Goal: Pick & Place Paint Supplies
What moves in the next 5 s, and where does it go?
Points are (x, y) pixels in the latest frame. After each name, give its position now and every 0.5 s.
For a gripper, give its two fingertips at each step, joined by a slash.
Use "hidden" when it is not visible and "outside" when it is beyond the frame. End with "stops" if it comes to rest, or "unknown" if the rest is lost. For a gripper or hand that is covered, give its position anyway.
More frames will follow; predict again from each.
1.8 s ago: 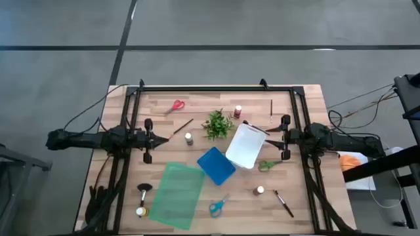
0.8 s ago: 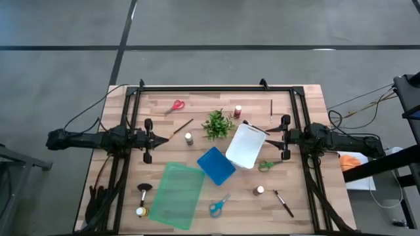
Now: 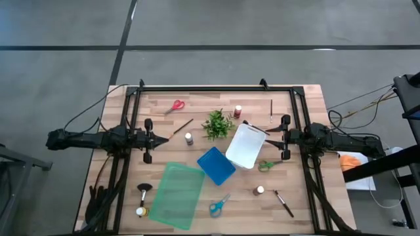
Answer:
robot's left gripper: (169, 141)/(169, 141) (169, 141)/(169, 141) (169, 141)/(169, 141) (169, 141)/(169, 141) (166, 133)/(166, 133) (164, 129)/(164, 129) (148, 110)/(147, 110) (121, 81)/(121, 81) (142, 84)/(148, 87) (143, 130)/(151, 130) (147, 146)/(154, 144)
robot's right gripper: (265, 140)/(265, 131) (264, 139)/(265, 130) (265, 138)/(265, 130) (266, 134)/(267, 126) (290, 110)/(284, 109) (308, 104)/(301, 101) (305, 105)/(298, 101) (301, 95)/(296, 90) (294, 89)/(292, 84) (292, 88)/(289, 82) (290, 88)/(287, 83)

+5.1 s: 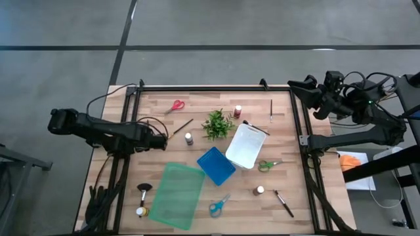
black paintbrush with silver ferrule: (148, 132) (148, 132) (148, 132) (148, 132) (148, 132) (153, 128) (169, 131) (173, 167) (179, 194) (183, 203) (186, 208)
robot's left gripper: (147, 146)/(154, 145) (147, 143)/(154, 141) (148, 144)/(155, 143) (146, 144)/(152, 141) (149, 141)/(150, 141) (160, 140)/(160, 140) (164, 142)/(164, 142) (159, 182)/(159, 182) (166, 203)/(166, 203) (166, 202)/(168, 204) (153, 194)/(156, 196)

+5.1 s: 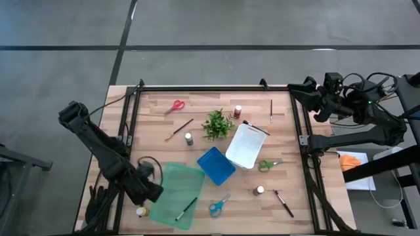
black fan brush: (143, 197) (143, 197) (143, 197) (141, 196) (142, 194) (147, 180) (157, 174) (175, 187) (180, 187) stops
robot's left gripper: (148, 189)/(151, 191) (136, 181)/(140, 182) (139, 188)/(143, 189) (138, 186)/(142, 187) (141, 185)/(141, 185) (146, 172)/(146, 172) (159, 162)/(159, 162) (178, 176)/(178, 176) (179, 179)/(180, 180) (182, 159)/(183, 160) (166, 126)/(167, 127)

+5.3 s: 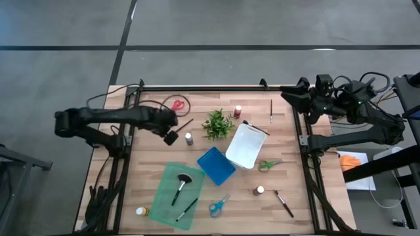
orange-tipped paintbrush: (179, 130) (179, 130) (179, 130) (179, 130) (179, 130) (177, 128) (177, 128) (177, 128) (176, 125) (174, 133) (172, 149)
robot's left gripper: (164, 129)/(166, 130) (164, 134)/(165, 136) (166, 136)/(167, 137) (168, 137)/(169, 139) (166, 139)/(166, 140) (168, 137)/(168, 137) (166, 136)/(167, 137) (164, 136)/(168, 140) (167, 140)/(167, 140) (169, 140)/(169, 140) (159, 161)/(159, 161)
robot's right gripper: (280, 94)/(278, 89) (279, 95)/(277, 89) (279, 95)/(277, 90) (279, 95)/(277, 90) (279, 95)/(277, 90) (279, 95)/(277, 90) (277, 96)/(275, 91) (271, 98)/(270, 93) stops

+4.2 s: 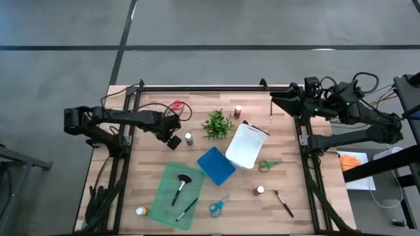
orange-tipped paintbrush: (175, 123) (173, 140) (172, 156) (178, 171) (184, 186) (188, 197) stops
robot's left gripper: (168, 138)/(168, 138) (169, 148)/(169, 148) (158, 176)/(158, 176) (167, 198)/(167, 198) (164, 203)/(164, 204) (162, 202)/(163, 205) (168, 178)/(168, 180) (177, 147)/(177, 149) stops
robot's right gripper: (271, 99)/(270, 94) (272, 99)/(270, 94) (271, 99)/(270, 94) (272, 99)/(270, 94) (272, 99)/(270, 94) (269, 100)/(268, 96) (256, 112)/(261, 111) (264, 114)/(272, 114) (266, 121)/(273, 121) stops

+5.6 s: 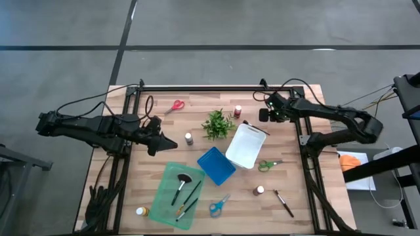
thin dark paintbrush: (270, 107) (253, 107) (222, 119) (180, 144) (171, 180) (174, 192) (177, 199) (175, 203) (174, 208) stops
robot's left gripper: (177, 145)/(178, 147) (179, 141)/(179, 143) (176, 127)/(175, 129) (154, 107)/(152, 108) (154, 107)/(153, 109) (155, 108)/(153, 110) (155, 108)/(153, 109) (154, 107)/(152, 108) stops
robot's right gripper: (270, 117)/(270, 117) (256, 120)/(256, 119) (229, 131)/(229, 131) (194, 149)/(194, 149) (186, 179)/(186, 179) (190, 192)/(190, 192) (195, 198)/(194, 195) (211, 175)/(210, 168) (260, 164)/(266, 160) (274, 187)/(280, 184) (270, 195)/(276, 191)

